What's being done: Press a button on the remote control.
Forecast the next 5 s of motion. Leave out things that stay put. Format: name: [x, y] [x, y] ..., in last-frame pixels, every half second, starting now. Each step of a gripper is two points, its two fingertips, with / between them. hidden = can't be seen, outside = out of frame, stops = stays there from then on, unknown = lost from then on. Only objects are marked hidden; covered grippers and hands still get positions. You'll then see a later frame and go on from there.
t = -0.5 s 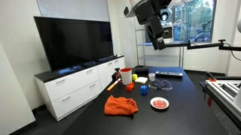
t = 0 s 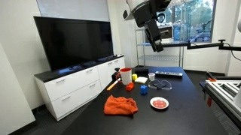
gripper: [156, 51]/[160, 52] [149, 52]/[147, 54] [153, 55]/[148, 58] [164, 53]/[158, 56] [165, 52]/[159, 55] [167, 56]/[161, 60] [171, 59]/[165, 64] [169, 63]/[163, 67] [166, 65]/[164, 66] [165, 67]/[165, 67] [165, 69]/[165, 69]

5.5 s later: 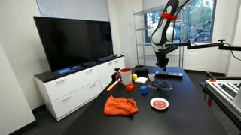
gripper: [165, 71]/[165, 71] [163, 71]/[163, 71] [161, 72]/[161, 72] [160, 73]/[160, 73] [160, 73]/[160, 73] [160, 73]/[160, 73] [160, 73]/[160, 73] [159, 72]/[159, 72] [154, 68]/[154, 68] [152, 61]/[152, 61] [153, 58]/[149, 59]

